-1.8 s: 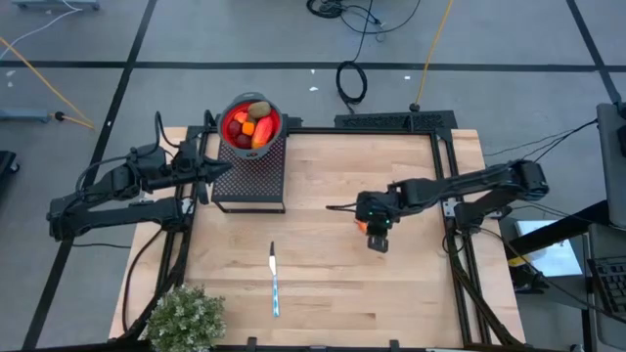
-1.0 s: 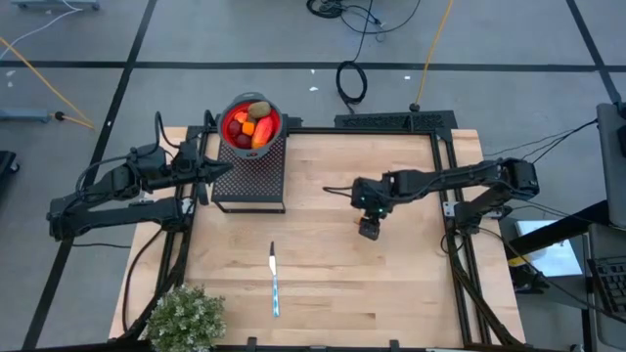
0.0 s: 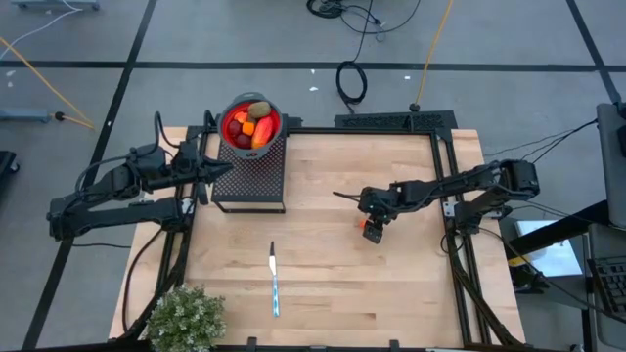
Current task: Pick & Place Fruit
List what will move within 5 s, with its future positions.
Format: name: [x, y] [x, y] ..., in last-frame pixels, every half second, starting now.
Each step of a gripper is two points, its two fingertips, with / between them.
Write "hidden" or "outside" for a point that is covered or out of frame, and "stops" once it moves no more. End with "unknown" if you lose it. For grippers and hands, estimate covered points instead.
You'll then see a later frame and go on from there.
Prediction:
orange carrot piece: [364, 224] [364, 224] [364, 223] [362, 223] [353, 221] [343, 204] [341, 195] stops
robot's left gripper: [234, 165]/[234, 166] [234, 163]/[234, 164] [234, 163]/[234, 164] [234, 163]/[234, 164] [243, 164]/[243, 165] [267, 168]/[267, 170] [296, 180]/[294, 187] [331, 190]/[327, 206] [346, 190]/[343, 206] [348, 182]/[346, 198] [346, 192]/[345, 199]
robot's right gripper: [365, 230]/[369, 219] [363, 229]/[367, 218] [362, 229]/[365, 218] [363, 227]/[364, 221] [351, 227]/[352, 222] [339, 207]/[339, 202] [338, 199]/[337, 193] stops

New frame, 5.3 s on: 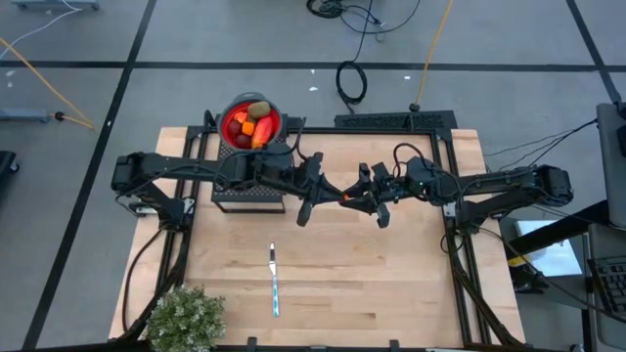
orange carrot piece: [343, 198] [342, 201] [335, 195] [297, 159] hidden hidden hidden hidden hidden hidden hidden
robot's left gripper: [344, 199]/[344, 199] [344, 201]/[344, 201] [342, 197]/[342, 197] [305, 153]/[305, 153] [255, 130]/[255, 130] [240, 132]/[240, 132] [237, 129]/[237, 129] [237, 133]/[237, 133] stops
robot's right gripper: [340, 201]/[338, 195] [341, 202]/[338, 195] [343, 213]/[338, 203] [344, 220]/[342, 211] [344, 219]/[342, 211] [349, 217]/[346, 207] [367, 206]/[366, 198] [382, 199]/[382, 193] [391, 200]/[391, 195] stops

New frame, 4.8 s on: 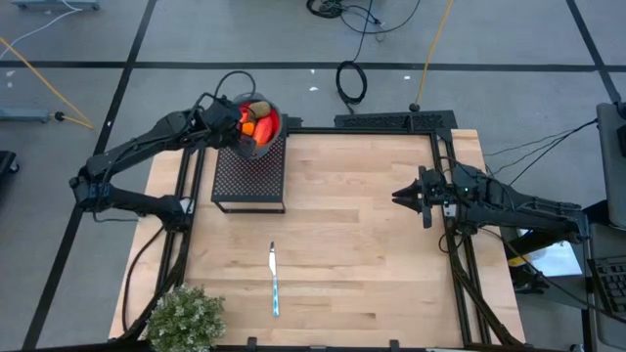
robot's left gripper: [240, 133]/[241, 134] [234, 125]/[243, 130] [249, 140]/[254, 145] [259, 174]/[260, 176] [271, 208]/[272, 208] [279, 244]/[279, 244] [277, 281]/[277, 281] [277, 292]/[278, 292] [273, 296]/[282, 296] [267, 295]/[281, 295] [268, 297]/[277, 297]
robot's right gripper: [392, 200]/[392, 196] [392, 200]/[392, 196] [392, 200]/[392, 196] [395, 195]/[395, 191] stops

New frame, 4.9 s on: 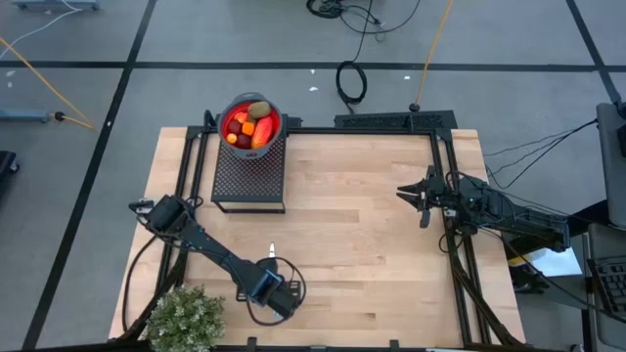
knife with blue handle: [274, 280] [273, 280] [275, 279] [284, 275] [294, 269] [307, 252] [322, 222] [323, 210] [318, 202] [290, 193] [275, 184]
robot's left gripper: [268, 297]/[279, 296] [271, 298]/[272, 298] [273, 295]/[274, 295] [277, 295]/[278, 296] [289, 286]/[289, 286] [298, 272]/[299, 272] [320, 238]/[320, 239] [318, 225]/[319, 226] [308, 217]/[309, 219] [274, 201]/[275, 202] [243, 185]/[243, 187]

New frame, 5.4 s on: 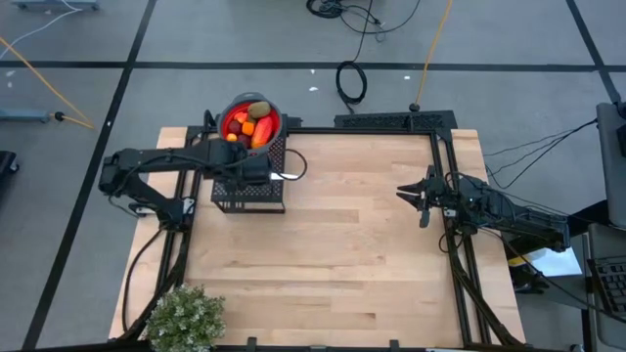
knife with blue handle: [263, 177] [253, 176] stops

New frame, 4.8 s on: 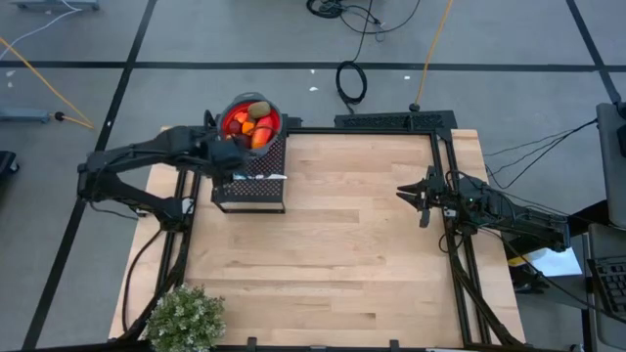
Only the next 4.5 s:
robot's left gripper: [229, 171]/[230, 176] [224, 172]/[224, 172] [206, 162]/[206, 162] [209, 171]/[209, 171] [211, 181]/[211, 181] [227, 189]/[227, 189] [241, 199]/[241, 199] stops
robot's right gripper: [397, 193]/[398, 189] [397, 193]/[398, 189] [397, 194]/[398, 189] [397, 194]/[398, 189] [397, 194]/[398, 189] [397, 194]/[398, 189] [397, 194]/[398, 189] [397, 194]/[398, 189] [391, 202]/[391, 198] [390, 206]/[389, 202]

